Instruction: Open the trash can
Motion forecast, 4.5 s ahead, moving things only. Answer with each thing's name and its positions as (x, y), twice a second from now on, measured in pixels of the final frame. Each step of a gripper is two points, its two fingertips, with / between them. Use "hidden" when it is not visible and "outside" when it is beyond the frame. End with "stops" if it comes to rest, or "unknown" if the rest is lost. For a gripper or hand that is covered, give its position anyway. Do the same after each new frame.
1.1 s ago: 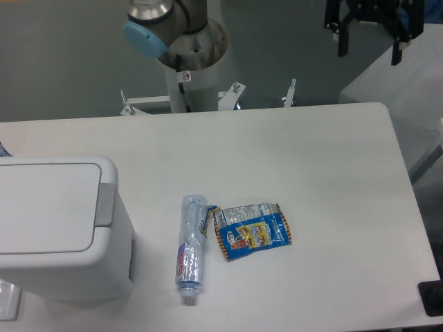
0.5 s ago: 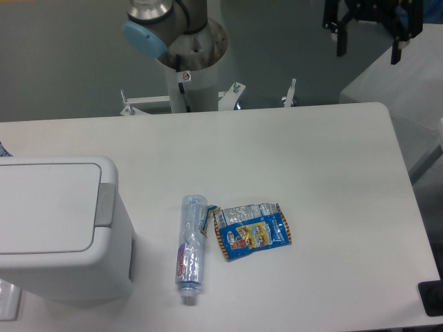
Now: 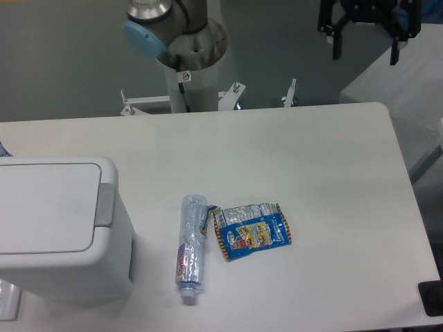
gripper: (398, 61)/(343, 57) (371, 72)/(314, 72) (323, 102)/(268, 108) (267, 137)/(213, 140) (208, 182)/(154, 181) (184, 202)/(130, 203) (176, 204)/(122, 204) (169, 207)/(115, 207) (164, 210)/(110, 210) (164, 211)/(110, 211)

